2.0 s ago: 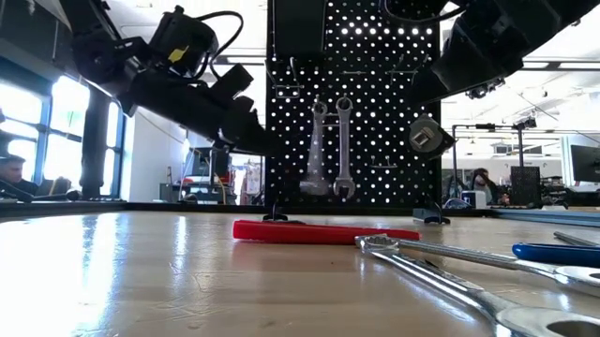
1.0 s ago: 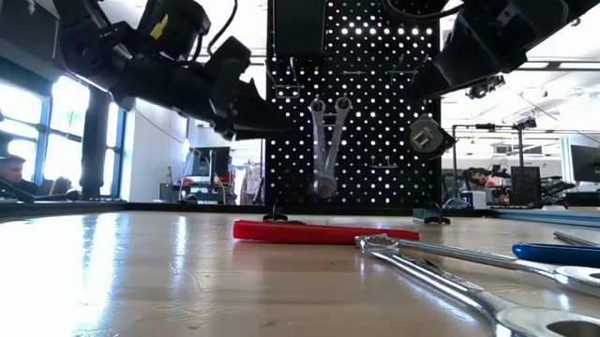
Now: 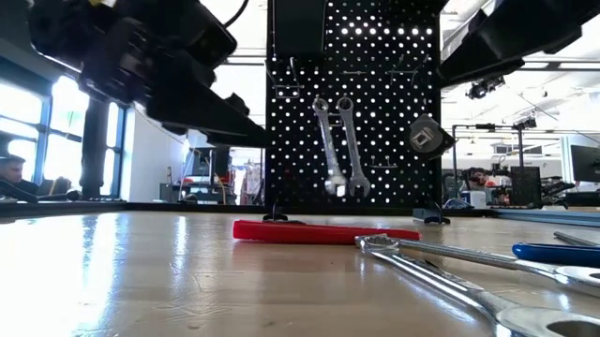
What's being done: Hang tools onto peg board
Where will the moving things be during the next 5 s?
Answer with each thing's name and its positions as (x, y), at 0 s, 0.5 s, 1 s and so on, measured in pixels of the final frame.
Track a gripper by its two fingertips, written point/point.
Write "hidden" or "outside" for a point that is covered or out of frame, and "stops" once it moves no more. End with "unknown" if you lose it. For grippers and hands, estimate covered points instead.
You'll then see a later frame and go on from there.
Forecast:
medium silver combination wrench: (482, 259) (482, 259) (482, 259) (482, 259) (479, 259) (471, 259) (478, 252) (496, 248) (488, 244) (483, 239) (487, 227)
red utility knife: (323, 233) (323, 233) (323, 233) (323, 233) (322, 233) (314, 233) (304, 234) stops
blue-handled tool: (561, 253) (561, 253) (561, 253) (561, 253) (561, 253) (561, 253) (561, 253) (564, 250) (565, 244) stops
silver combination wrench: (328, 147) (320, 149) (313, 148) (310, 147) (325, 148) (323, 148) (316, 149) stops
silver combination wrench: (352, 148) (348, 149) (340, 148) (338, 148) (349, 148) (347, 149) stops
robot's left gripper: (272, 139)/(251, 127) (253, 146)/(226, 137) (267, 176)/(238, 176) (328, 197)/(292, 203) (362, 205)/(342, 215) (367, 205)/(354, 213) (350, 228)/(335, 238) (351, 227)/(337, 237) (352, 226)/(338, 236) (356, 220)/(350, 227) (368, 202)/(365, 203)
robot's right gripper: (436, 76)/(430, 83) (461, 101)/(449, 110) (469, 130)/(451, 142) (481, 190)/(450, 212) (451, 242)/(437, 242) (425, 242)/(415, 241) (450, 252)/(438, 242) (447, 208)/(443, 210) (460, 265)/(460, 260) (457, 252)/(456, 251) (453, 226)/(453, 225)

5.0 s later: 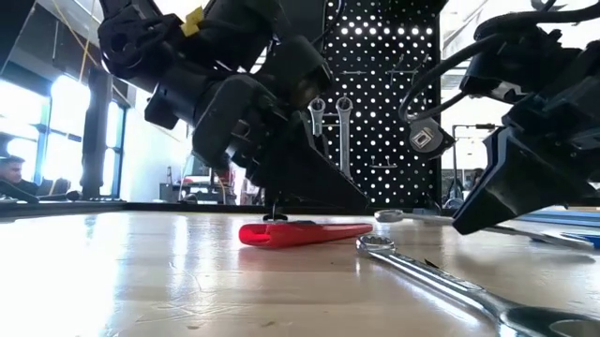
medium silver combination wrench: (487, 228) (478, 201) (462, 246) (462, 246) (461, 246) (461, 246) (461, 245) (463, 237) (464, 228) (478, 240) (467, 232)
red utility knife: (303, 233) (303, 233) (317, 235) stops
robot's left gripper: (368, 203)/(364, 203) (368, 202)/(360, 202) (354, 142)/(347, 138) (352, 172)/(344, 171) (366, 207)/(370, 202) (367, 206)/(371, 206) (361, 224)/(365, 229) (368, 251)/(371, 259) (366, 252)/(370, 260) (365, 255)/(368, 261) (363, 204)/(365, 206)
robot's right gripper: (454, 227)/(453, 226) (447, 185)/(447, 185) (453, 143)/(453, 143) (433, 242)/(433, 241) (429, 255)/(430, 253) (428, 253)/(428, 251) (426, 252)/(427, 250) (436, 237)/(434, 236) (456, 249)/(455, 253) (466, 259)/(466, 259) (458, 245)/(458, 245)

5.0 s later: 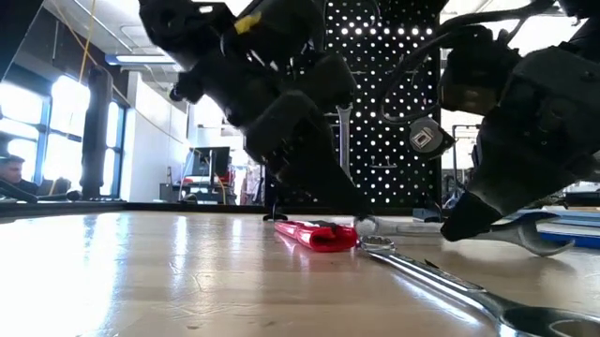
medium silver combination wrench: (467, 232) (472, 190) (433, 110) hidden hidden hidden hidden hidden (303, 41) (273, 106) (288, 107)
robot's left gripper: (363, 204)/(365, 206) (346, 147)/(346, 144) (309, 42)/(303, 28) outside outside outside outside outside (300, 33)/(300, 33) (281, 92)/(281, 92) (296, 94)/(296, 94)
robot's right gripper: (458, 245)/(458, 245) (459, 209)/(459, 209) (418, 78)/(418, 78) outside outside outside outside outside outside/(377, 5) outside/(381, 12) outside/(380, 14)

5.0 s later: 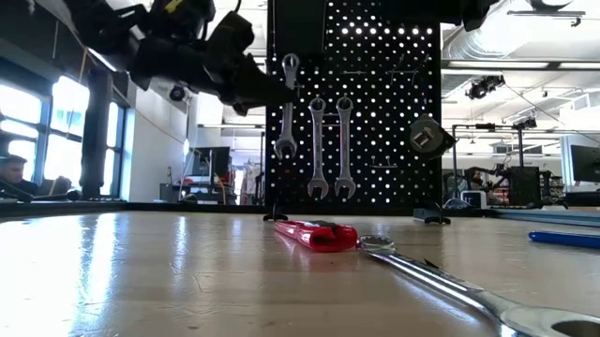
large silver combination wrench: (478, 297) (478, 297) (478, 297) (478, 297) (478, 297) (478, 297) (478, 297) (480, 294) (483, 290) (487, 285) (477, 270)
red utility knife: (317, 235) (317, 235) (317, 235) (317, 235) (317, 235) (317, 235) (317, 235) (316, 235) (316, 235) (315, 235) (302, 231)
robot's left gripper: (296, 94)/(296, 94) (301, 87)/(301, 87) (298, 95)/(298, 95) (295, 98)/(296, 96) (289, 114)/(292, 110) (266, 155)/(267, 150) (268, 69)/(238, 59) (350, 167)/(313, 177) (417, 228)/(379, 248) (373, 274)/(371, 275) (380, 248)/(380, 248)
robot's right gripper: outside/(380, 14) (374, 4)/(382, 20) (374, 5)/(382, 21) (374, 5)/(382, 21) (374, 4)/(382, 20) (416, 27)/(410, 53) (475, 138)/(439, 167) (549, 115)/(487, 163) outside/(547, 182) outside/(534, 180) (505, 193)/(482, 218)

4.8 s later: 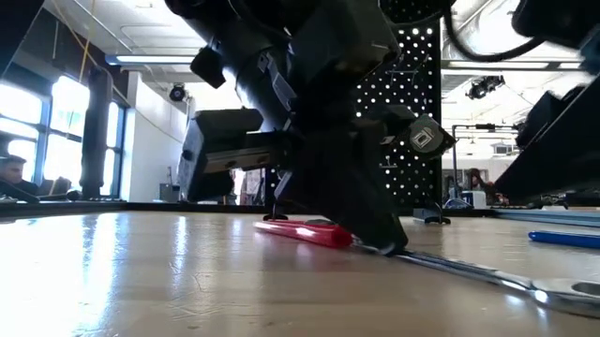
large silver combination wrench: (487, 275) (460, 263) (433, 250) (424, 243) (427, 243) (425, 243) (424, 243) (424, 243) (424, 243) (419, 243) (412, 242)
red utility knife: (307, 232) (293, 230) (278, 228) (269, 227) stops
robot's left gripper: (382, 259)/(382, 259) (366, 246)/(366, 246) (355, 249)/(355, 249) (354, 163)/(347, 162) (358, 185)/(343, 181) (358, 193)/(336, 187) (356, 223)/(334, 220) (360, 221)/(340, 219) (357, 222)/(336, 221) (356, 245)/(335, 246) (325, 260)/(320, 261)
robot's right gripper: (539, 153)/(499, 190) (500, 218)/(479, 234) (512, 273)/(497, 265) (511, 253)/(499, 247) (504, 223)/(492, 221) (520, 279)/(507, 269) (518, 238)/(503, 234) (495, 231)/(484, 227) (503, 244)/(496, 241) stops

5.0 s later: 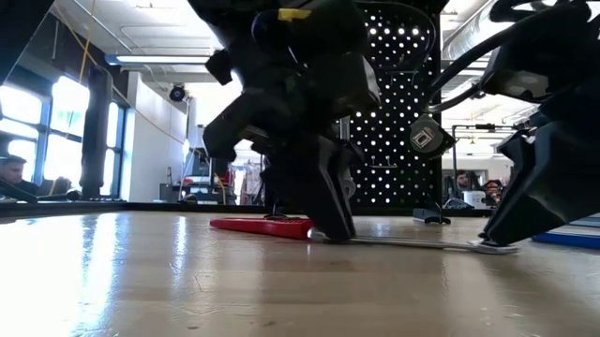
large silver combination wrench: (412, 242) (406, 242) (379, 241) (367, 241) (367, 241) (367, 232) (365, 226) (361, 227) (364, 231) (369, 236) (374, 241)
red utility knife: (269, 227) (269, 227) (255, 227) (248, 227) stops
robot's left gripper: (325, 260)/(320, 261) (324, 259)/(323, 259) (304, 240)/(289, 237) (311, 215)/(295, 209) (283, 216)/(268, 213) (275, 225)/(268, 225) (279, 234)/(275, 235) (279, 236)/(276, 236) (284, 235)/(282, 235) stops
robot's right gripper: (501, 247)/(497, 245) (498, 245)/(494, 243) (506, 251)/(502, 248) (468, 216)/(465, 215) (464, 213)/(461, 213) (465, 214)/(462, 213) (463, 210)/(459, 209) (423, 183)/(413, 183) (369, 145)/(371, 168) (370, 242)/(372, 240) (388, 284)/(389, 277)

